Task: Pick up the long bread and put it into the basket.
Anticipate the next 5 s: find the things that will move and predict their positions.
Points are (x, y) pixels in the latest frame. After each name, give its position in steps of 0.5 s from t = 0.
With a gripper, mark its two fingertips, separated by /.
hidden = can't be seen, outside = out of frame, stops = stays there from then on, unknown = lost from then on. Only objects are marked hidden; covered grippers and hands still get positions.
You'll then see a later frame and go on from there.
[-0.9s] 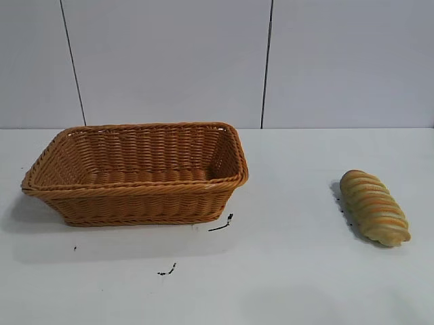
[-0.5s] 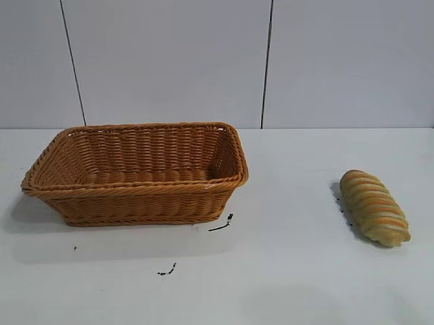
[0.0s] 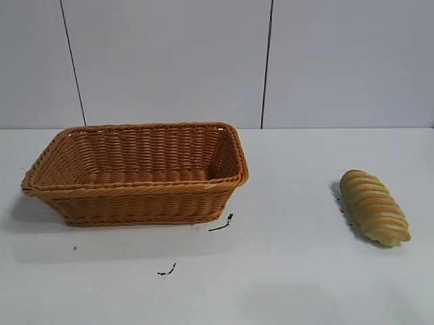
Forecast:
long striped bread: (374, 207) (374, 207) (374, 207) (374, 207) (374, 207) (374, 207) (380, 177) (387, 146) (378, 88) (255, 61) (138, 69)
black robot gripper: outside outside outside (385, 158)/(431, 158) (363, 178)/(417, 178) (341, 198)/(402, 199) (352, 173)/(402, 171) (366, 146)/(403, 142) (360, 91)/(392, 83) (241, 67)/(267, 60) (132, 81)/(143, 71)

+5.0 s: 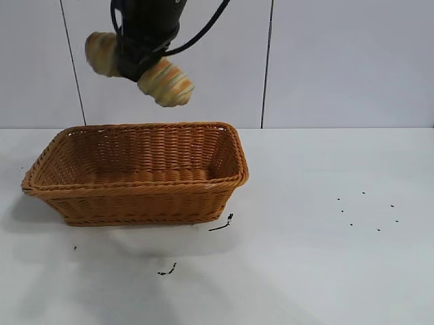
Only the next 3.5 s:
long striped bread: (138, 69) (135, 135) (129, 162) (124, 182) stops
black robot gripper: (132, 81)/(143, 71) (132, 150)/(141, 139) (126, 157)/(136, 146) (148, 118)/(163, 109) (233, 98)/(266, 93) (318, 79)/(369, 77) (382, 55)/(425, 55) outside

